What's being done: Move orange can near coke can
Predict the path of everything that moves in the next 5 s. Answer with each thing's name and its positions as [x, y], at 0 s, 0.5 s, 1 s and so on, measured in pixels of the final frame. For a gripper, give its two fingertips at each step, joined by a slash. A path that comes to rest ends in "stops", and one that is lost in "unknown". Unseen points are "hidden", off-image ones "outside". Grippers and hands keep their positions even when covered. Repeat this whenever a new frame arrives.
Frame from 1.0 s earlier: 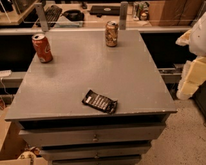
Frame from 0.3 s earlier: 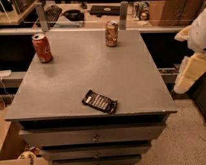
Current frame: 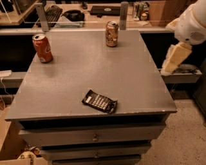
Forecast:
orange can: [112, 34] [112, 34] [112, 34] [112, 34] [112, 34] [112, 34] [112, 34] [112, 34] [112, 33] [113, 28] [114, 23]
robot gripper: [164, 73]/[167, 28] [149, 61]/[154, 23] [140, 53]/[148, 20] [131, 50]/[140, 20] [122, 46]/[133, 20] [114, 43]/[126, 20] [109, 39]/[120, 21] [104, 36]/[115, 22] [105, 32]/[110, 25] [106, 27]/[112, 19] [108, 23]/[113, 14]

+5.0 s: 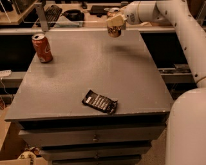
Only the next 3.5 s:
orange can: [114, 23] [92, 29] [70, 35] [61, 39] [59, 41] [59, 43] [58, 45] [58, 47]
robot gripper: [108, 23]/[113, 14] [86, 29]/[91, 19] [63, 36]/[69, 25] [53, 40]/[59, 28] [51, 43]/[57, 31] [54, 45]/[61, 31] [63, 45]/[73, 25] [72, 45]/[84, 20]

